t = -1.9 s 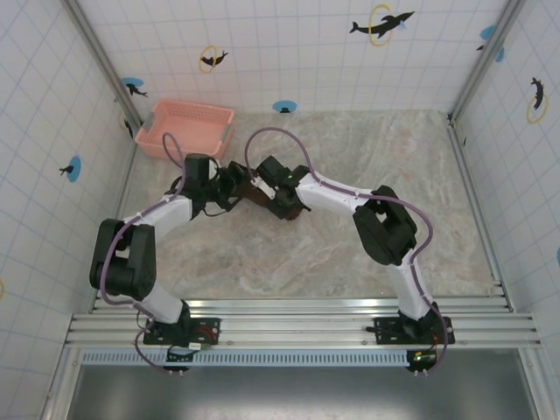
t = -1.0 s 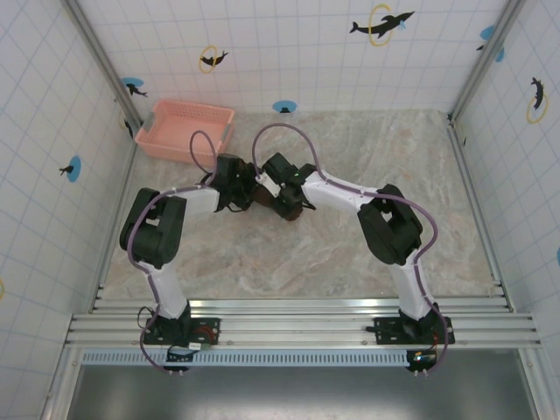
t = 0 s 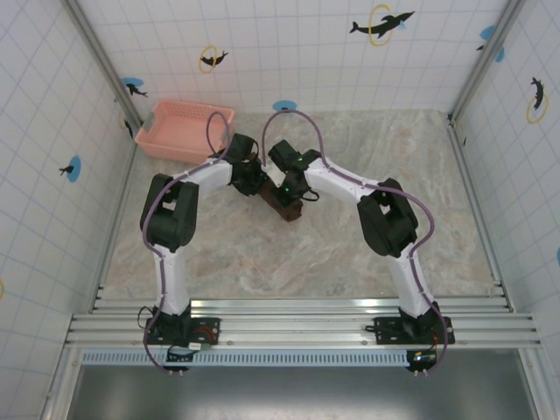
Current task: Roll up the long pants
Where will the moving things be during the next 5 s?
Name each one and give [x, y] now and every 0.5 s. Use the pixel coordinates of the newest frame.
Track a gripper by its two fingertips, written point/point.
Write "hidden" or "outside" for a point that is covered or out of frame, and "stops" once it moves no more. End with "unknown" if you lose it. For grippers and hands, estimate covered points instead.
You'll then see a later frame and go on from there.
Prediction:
brown rolled long pants: [276, 195] [290, 196] [238, 120] [193, 87] [188, 120] [182, 135] [178, 143] [178, 149] [185, 167] [236, 192] [239, 164]
pink plastic basket: [185, 133] [185, 133] [185, 134] [185, 134] [182, 134] [179, 137] [175, 141] [176, 145] [188, 159] [246, 186] [246, 186]
robot's left gripper: [263, 191]/[270, 183] [278, 191]/[286, 184] [229, 112]/[232, 104] [184, 83]/[182, 75] [179, 124]/[179, 115] [171, 135]/[172, 126] [168, 142]/[171, 134] [168, 147]/[171, 138] [180, 169]/[185, 161] [231, 189]/[238, 182] [233, 152]/[237, 144]
robot's right gripper: [277, 206]/[282, 203] [294, 212]/[317, 196] [328, 211]/[355, 198] [328, 217]/[355, 203] [333, 230]/[359, 215] [331, 232]/[357, 216] [327, 228]/[352, 212] [326, 228]/[352, 213] [321, 226]/[347, 211] [316, 222]/[342, 208] [313, 221]/[339, 207]

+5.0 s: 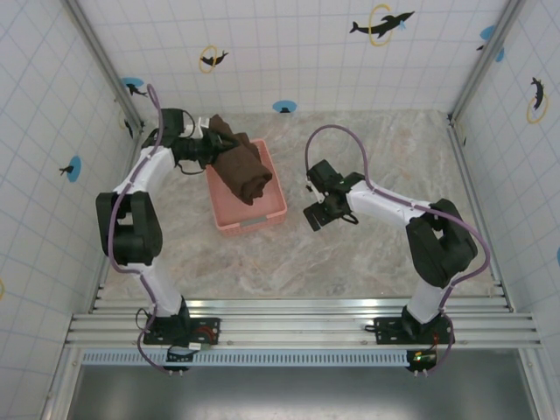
brown rolled long pants: [239, 164] [244, 171] [239, 183] [225, 194] [211, 193] [211, 192] [218, 187] [226, 183] [239, 175] [265, 156] [265, 156]
pink plastic basket: [246, 186] [246, 187] [246, 188] [240, 189] [225, 190] [224, 190] [231, 185] [239, 180] [251, 172] [277, 154] [277, 154]
robot's left gripper: [233, 152]/[237, 144] [241, 163]/[245, 155] [237, 177]/[243, 170] [221, 188]/[230, 183] [202, 188]/[227, 180] [191, 153]/[218, 146] [165, 180]/[197, 175] [145, 221]/[175, 212] [192, 191]/[220, 184] [164, 180]/[196, 175] [180, 197]/[209, 201]
robot's right gripper: [313, 221]/[339, 207] [317, 229]/[343, 214] [319, 231]/[345, 217] [321, 228]/[348, 214] [324, 223]/[351, 210] [324, 224]/[350, 210] [331, 218]/[359, 205] [344, 198]/[374, 188] [353, 202]/[383, 192] [372, 189]/[406, 182] [373, 198]/[403, 192]

